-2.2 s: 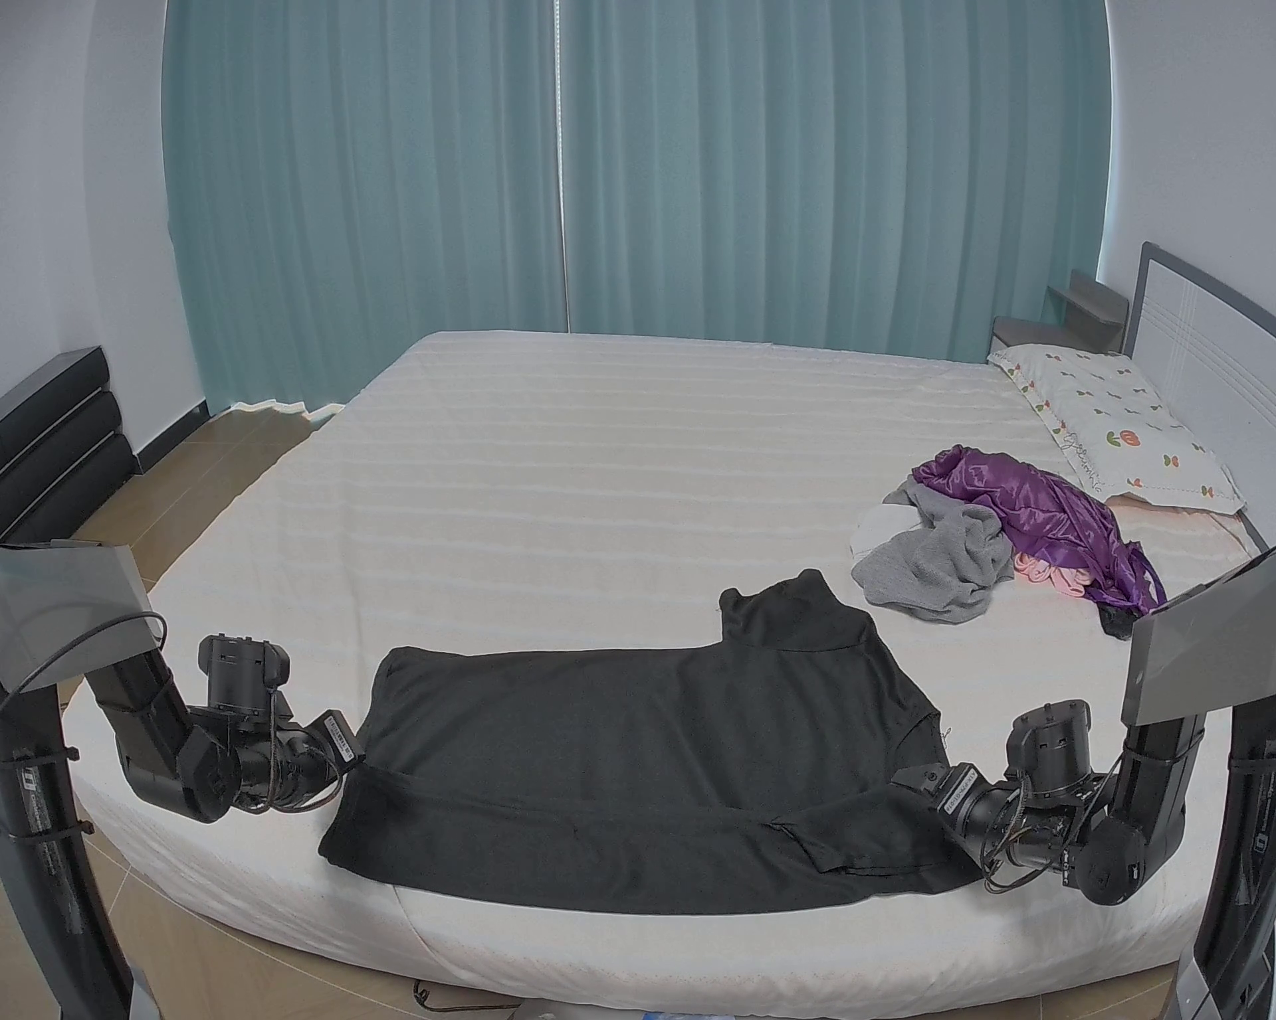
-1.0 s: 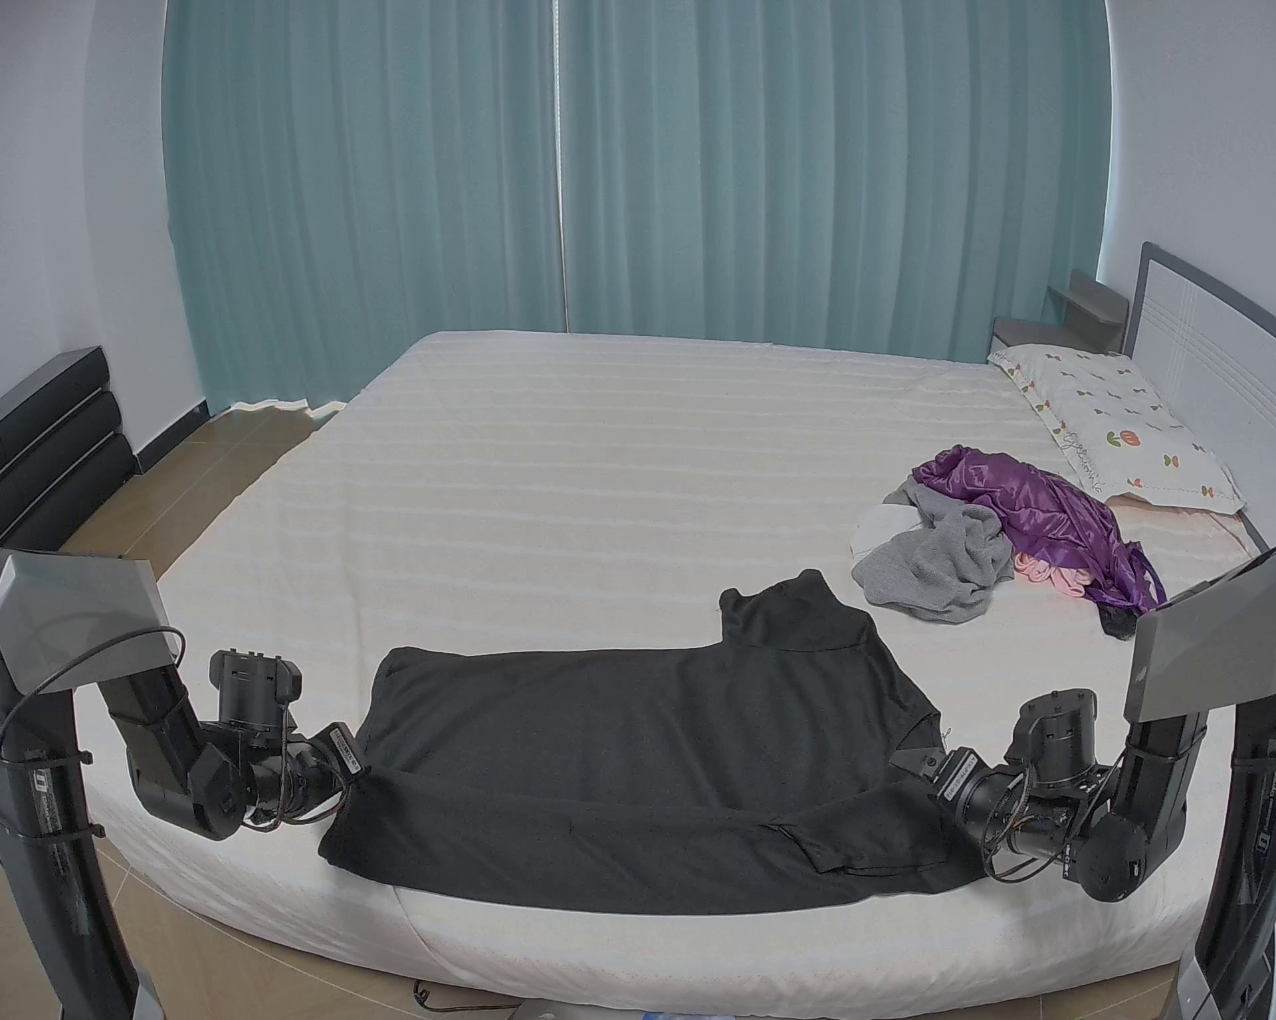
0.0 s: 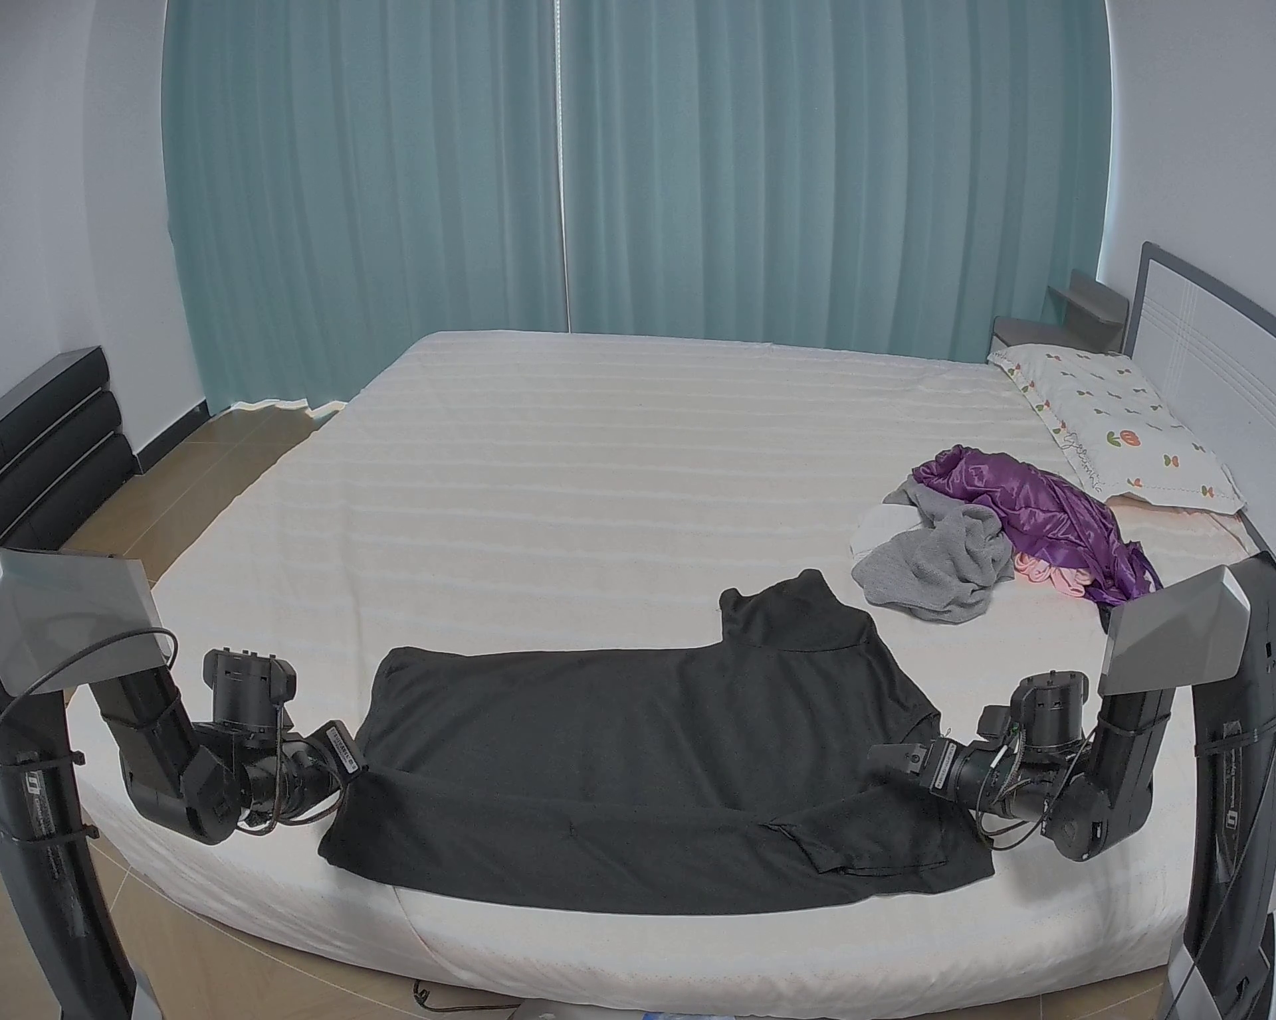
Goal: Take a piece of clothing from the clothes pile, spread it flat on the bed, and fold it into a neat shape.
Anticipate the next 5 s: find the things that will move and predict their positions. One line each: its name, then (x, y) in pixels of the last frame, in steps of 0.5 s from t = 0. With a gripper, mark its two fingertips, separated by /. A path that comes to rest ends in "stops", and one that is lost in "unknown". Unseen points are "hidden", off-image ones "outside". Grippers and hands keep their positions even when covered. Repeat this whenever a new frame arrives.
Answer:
robot's left gripper: (351, 762)/(355, 759) (351, 764)/(355, 761) (343, 771)/(347, 768) (326, 778)/(330, 775) (330, 774)/(333, 772) (345, 773)/(349, 770) (353, 775)/(358, 772) (324, 791)/(385, 746) (309, 692)/(359, 636) (361, 637)/(409, 587) (383, 670)/(436, 634)
robot's right gripper: (875, 751)/(928, 775) (918, 778)/(921, 778) (940, 770)/(943, 771) (970, 760)/(973, 761) (969, 747)/(972, 748) (940, 745)/(942, 746) (927, 747)/(930, 749) (912, 713)/(949, 755) stops

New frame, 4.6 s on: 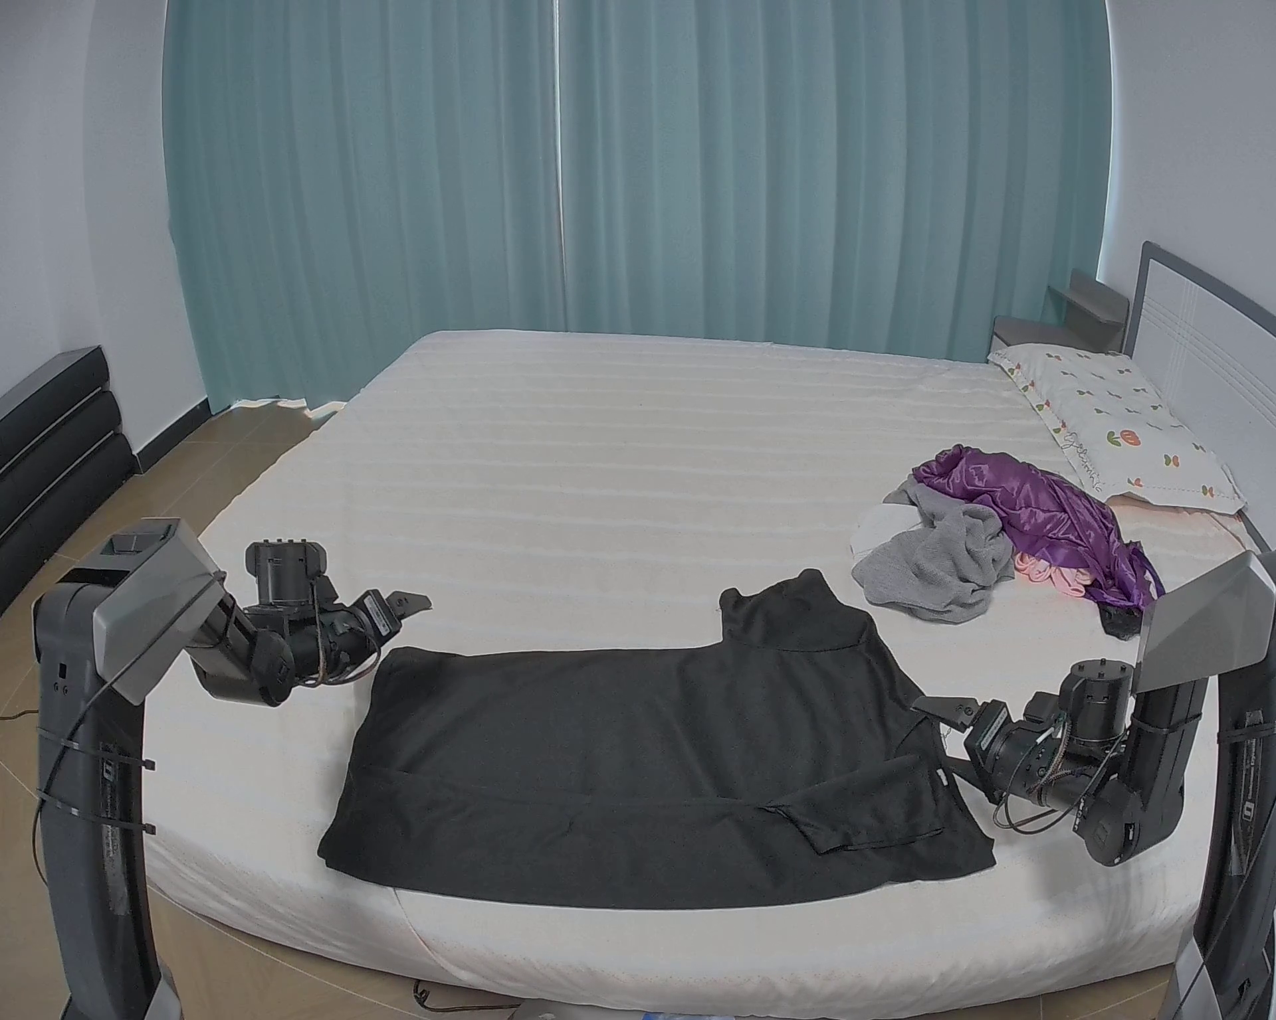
robot's left gripper: (373, 644)/(424, 602) (381, 672)/(435, 636) (392, 649)/(395, 647) (379, 645)/(388, 639) (370, 646)/(420, 603) (376, 659)/(427, 617) (386, 636)/(389, 633) stops
robot's right gripper: (918, 705)/(946, 760) (916, 708)/(945, 762) (916, 709)/(945, 763) (915, 710)/(944, 764) (914, 712)/(944, 765) (913, 715)/(944, 767) (913, 715)/(944, 767) (906, 688)/(938, 740) (858, 619)/(906, 664) (820, 581)/(878, 616) (831, 588)/(884, 621)

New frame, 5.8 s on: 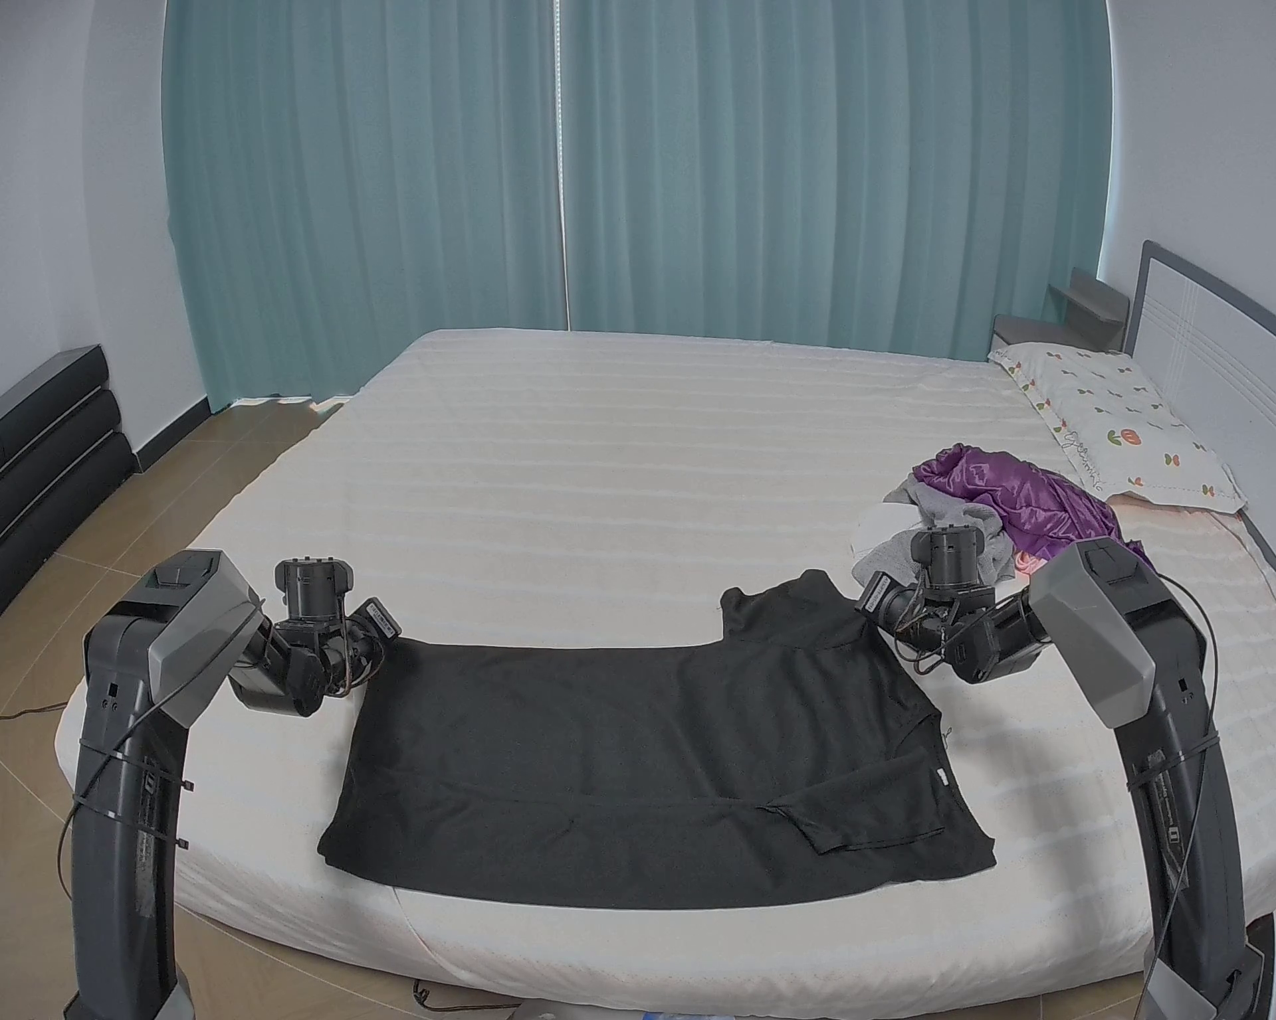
black shirt: (666, 761) (660, 754) (658, 753) (659, 762) (660, 773) (660, 784) (663, 796) stops
robot's left gripper: (377, 630)/(379, 627) (359, 608)/(362, 606) (357, 605)/(360, 602) (354, 628)/(357, 625) (345, 643)/(348, 640) (332, 668)/(335, 665) (326, 710)/(329, 707) (338, 748)/(341, 745) (310, 735)/(365, 686) (346, 706)/(405, 666) (360, 702)/(364, 700)
robot's right gripper: (869, 604)/(872, 606) (884, 581)/(887, 584) (893, 588)/(896, 590) (898, 615)/(901, 618) (905, 633)/(907, 635) (925, 656)/(927, 658) (933, 700)/(936, 702) (924, 734)/(928, 736) (900, 682)/(949, 717) (897, 655)/(936, 704) (894, 662)/(934, 711)

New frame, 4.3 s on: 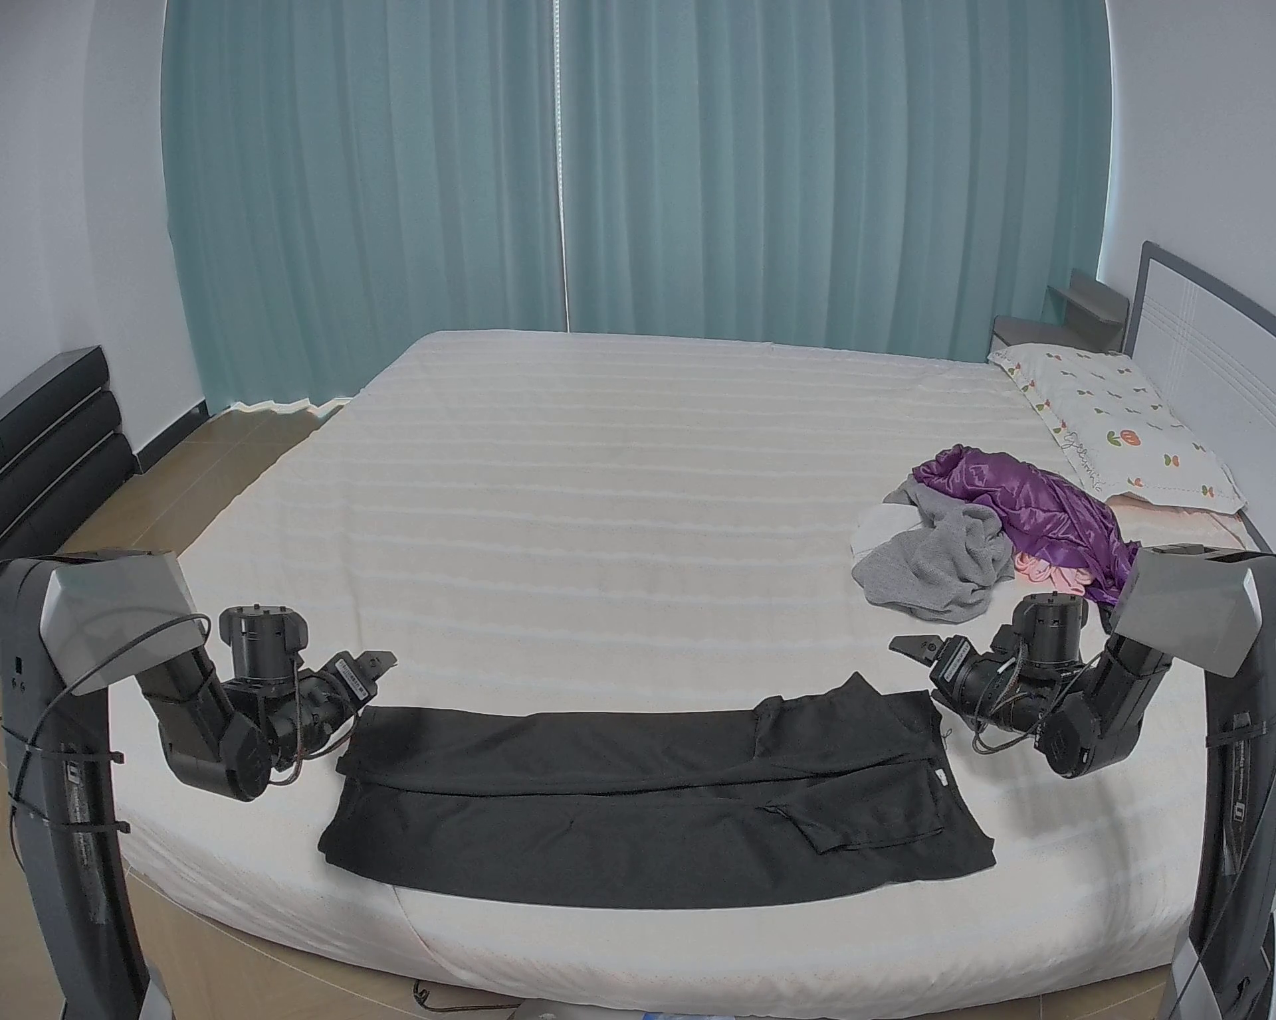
black shirt: (666, 799) (666, 799) (666, 799) (666, 799) (666, 799) (666, 799) (666, 799) (666, 799) (664, 787) (661, 766) (660, 757)
robot's left gripper: (334, 705)/(389, 657) (359, 713)/(396, 690) (355, 702)/(359, 699) (355, 702)/(358, 700) (355, 703)/(359, 701) (355, 703)/(359, 701) (347, 707)/(367, 693) (317, 727)/(368, 676) (312, 787)/(361, 729) (327, 836)/(384, 784) (327, 830)/(388, 783)
robot's right gripper: (897, 645)/(937, 693) (894, 661)/(934, 709) (893, 662)/(933, 711) (892, 662)/(936, 708) (898, 672)/(942, 710) (927, 687)/(930, 689) (926, 681)/(941, 694) (926, 664)/(966, 719) (948, 712)/(982, 773) (940, 753)/(977, 812) (929, 769)/(968, 826)

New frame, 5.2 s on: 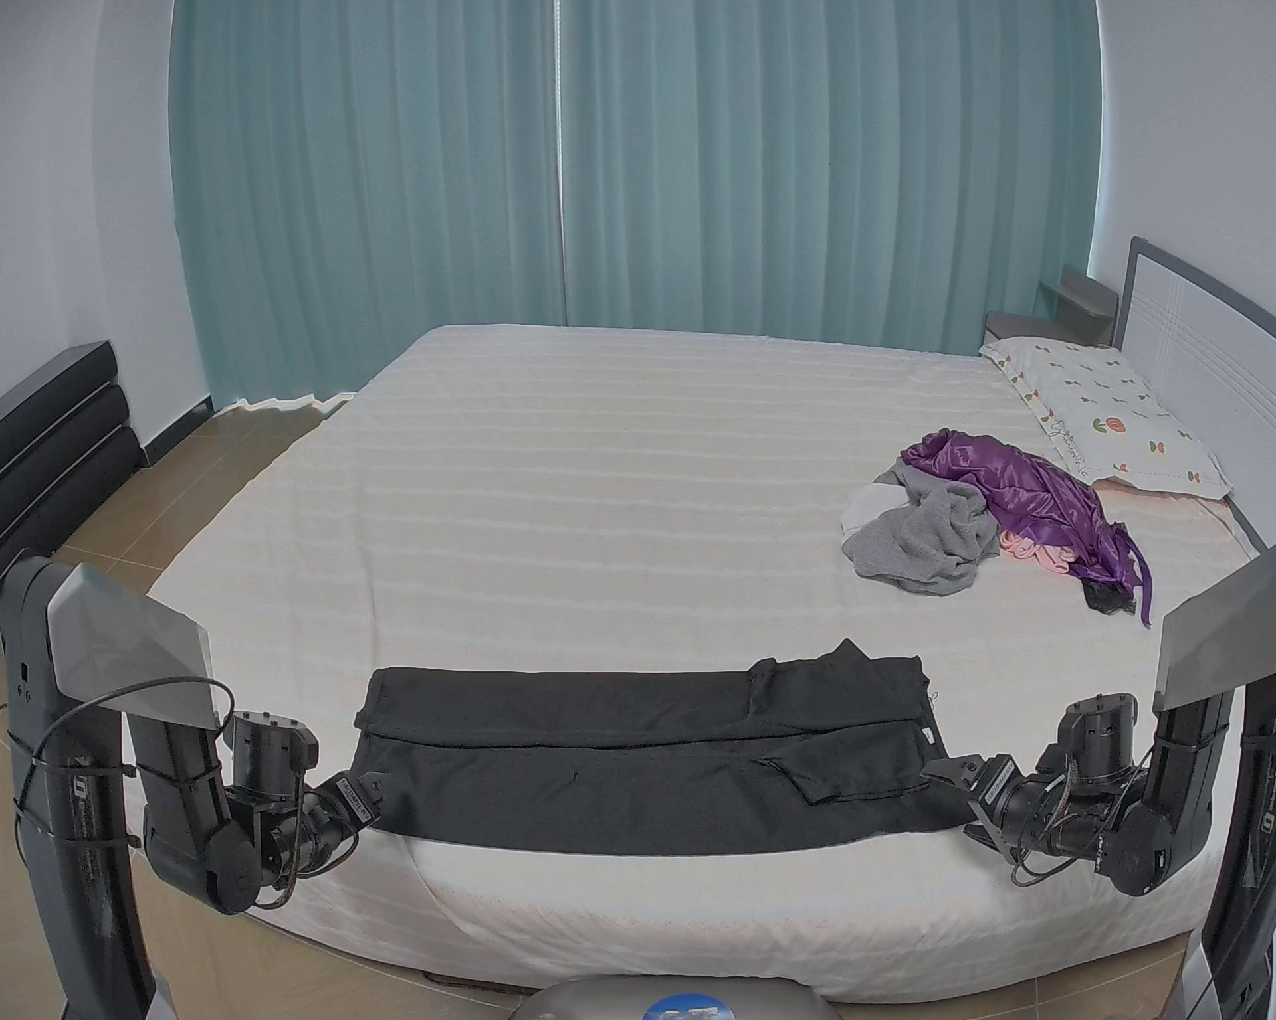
robot's left gripper: (324, 821)/(389, 780) (351, 793)/(354, 791) (348, 793)/(352, 791) (348, 792)/(352, 789) (342, 780)/(346, 778) (332, 774)/(336, 771) (335, 789)/(338, 787) (339, 803)/(343, 801) (302, 806)/(368, 768) (328, 756)/(390, 721) (359, 744)/(369, 740)
robot's right gripper: (929, 771)/(969, 828) (931, 781)/(976, 833) (919, 799)/(971, 845) (933, 792)/(948, 805) (954, 797)/(957, 800) (956, 818)/(960, 821) (958, 829)/(962, 831) (966, 834)/(970, 836) (940, 801)/(995, 839) (977, 764)/(1024, 809) (980, 766)/(1026, 813)

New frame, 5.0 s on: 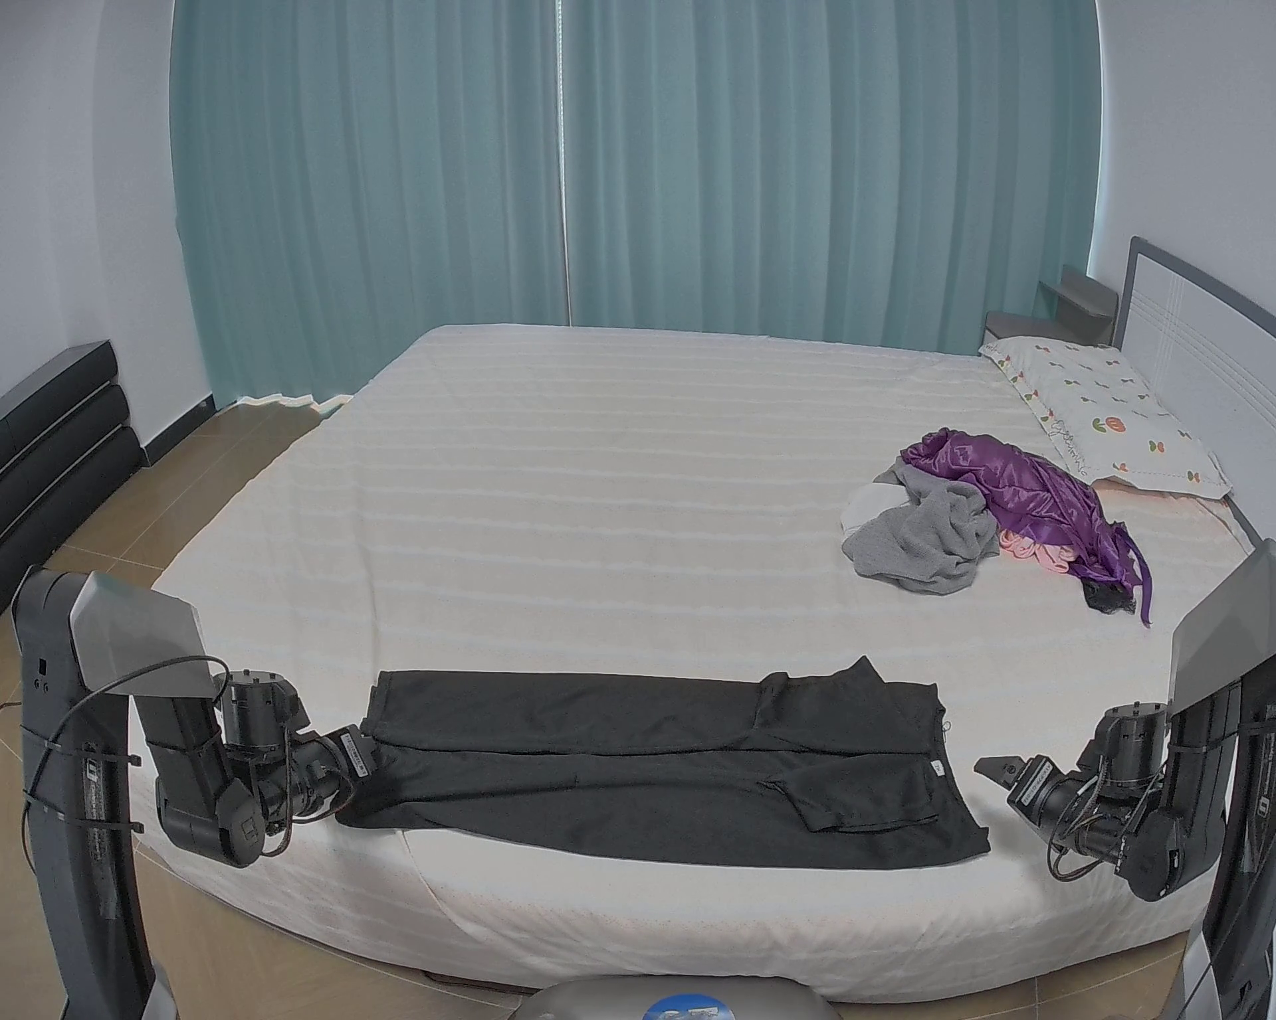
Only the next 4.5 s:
robot's left gripper: (359, 744)/(369, 740) (345, 715)/(349, 713) (334, 727)/(389, 690) (367, 748)/(426, 722) (361, 755)/(422, 731) (375, 734)/(379, 733) (365, 717)/(368, 716) (341, 729)/(393, 707) (324, 789)/(382, 759) (316, 809)/(371, 784)
robot's right gripper: (980, 766)/(1026, 813) (970, 773)/(1014, 819) (967, 774)/(1012, 820) (962, 778)/(1007, 823) (954, 783)/(1001, 828) (954, 784)/(1000, 828) (949, 785)/(996, 828) (944, 784)/(991, 827) (946, 790)/(991, 835) (948, 792)/(992, 840)

